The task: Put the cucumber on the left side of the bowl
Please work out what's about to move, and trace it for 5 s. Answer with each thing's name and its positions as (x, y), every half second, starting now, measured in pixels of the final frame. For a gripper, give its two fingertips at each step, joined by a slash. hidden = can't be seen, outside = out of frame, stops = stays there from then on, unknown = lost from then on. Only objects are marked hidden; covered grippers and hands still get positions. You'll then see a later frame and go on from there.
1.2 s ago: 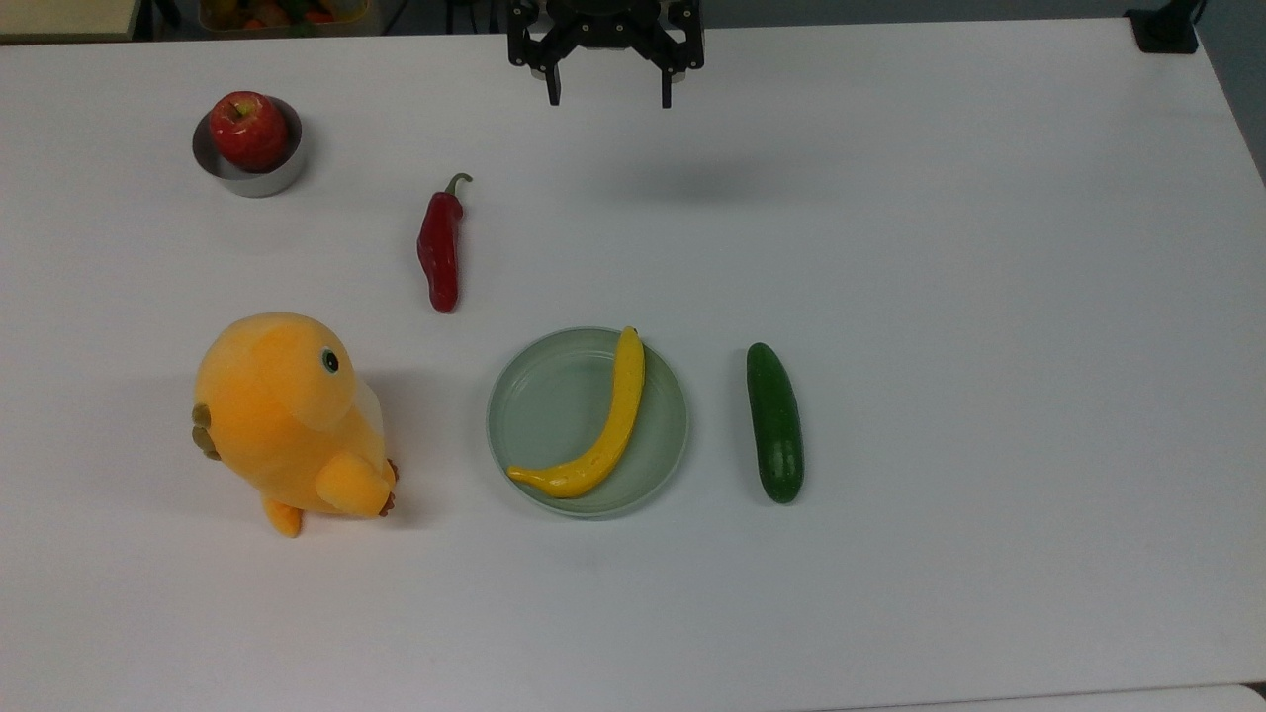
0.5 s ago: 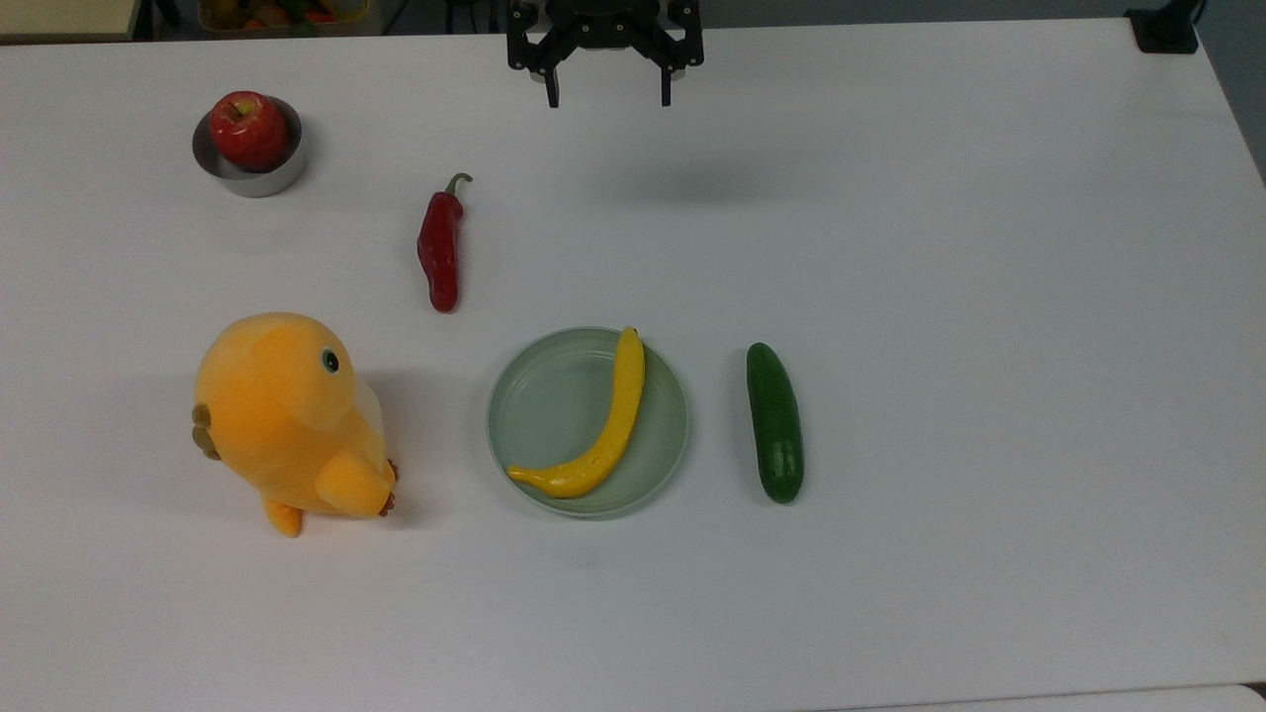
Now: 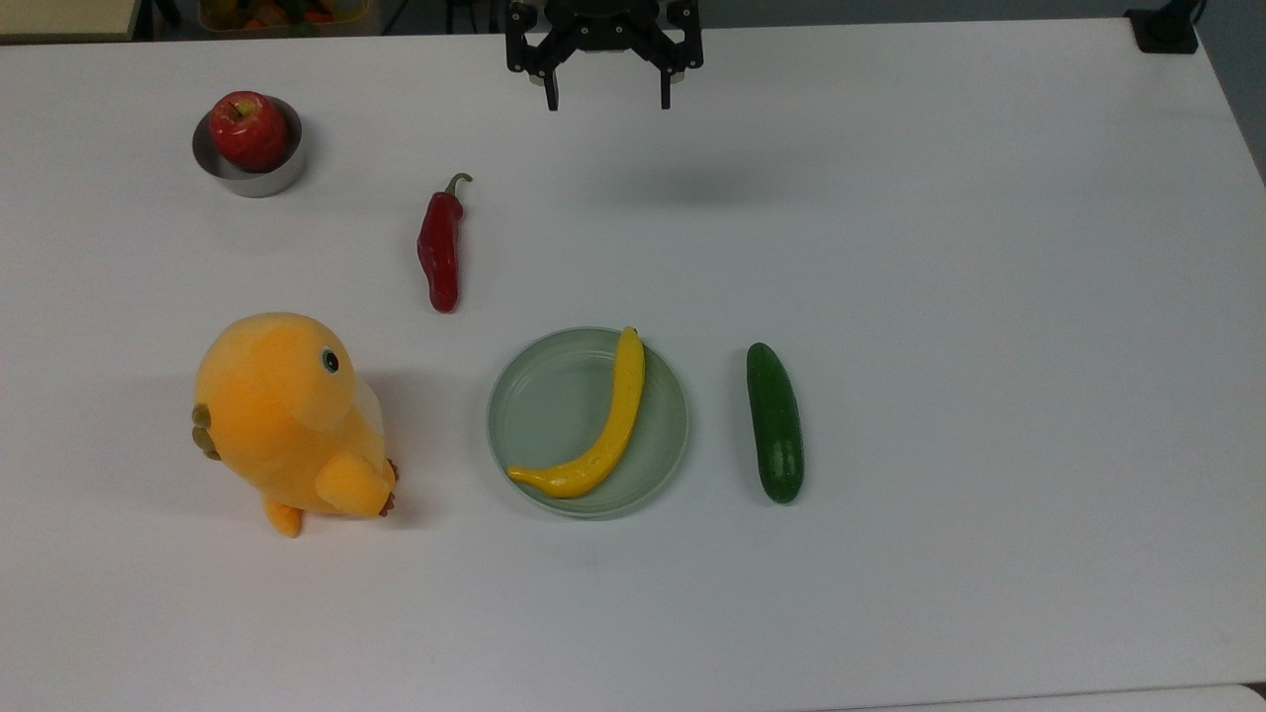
green cucumber: (775, 423) (775, 423) (775, 423) (775, 423) (775, 423) (766, 423) (748, 392) (710, 331) (571, 181) (443, 108) (396, 101)
black robot gripper: (552, 109)/(667, 107) (562, 151)/(675, 150) (610, 262)/(719, 267) (691, 341)/(794, 354) (722, 388)/(820, 402) (727, 419)/(797, 428) (715, 393)/(776, 400) (679, 329)/(738, 335) (543, 172)/(601, 176) (413, 98)/(471, 100) (368, 94)/(423, 94)

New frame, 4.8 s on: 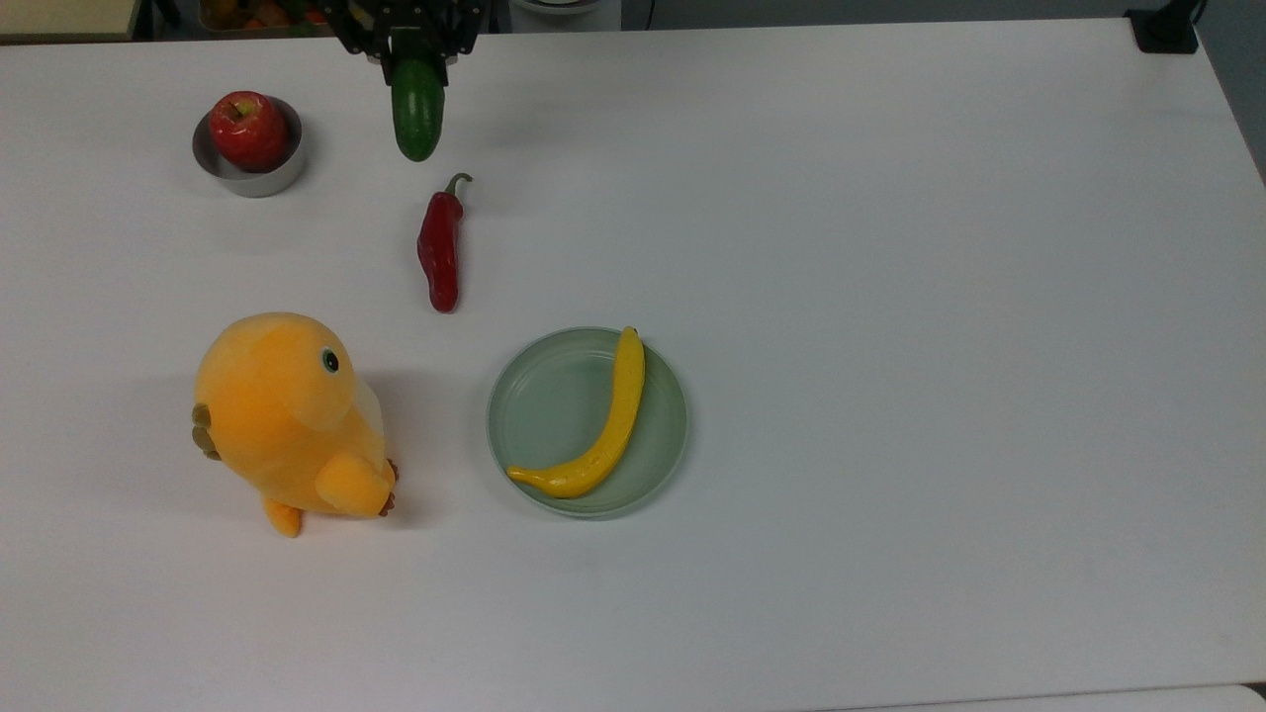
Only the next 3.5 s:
green cucumber: (417, 91) (365, 116) (360, 157) (362, 172) stops
black robot gripper: (388, 83)/(445, 83) (339, 108)/(393, 110) (330, 142)/(387, 146) (321, 147)/(390, 151) (321, 138)/(413, 146) (376, 105)/(491, 114) (483, 82)/(603, 79) (510, 115)/(625, 111)

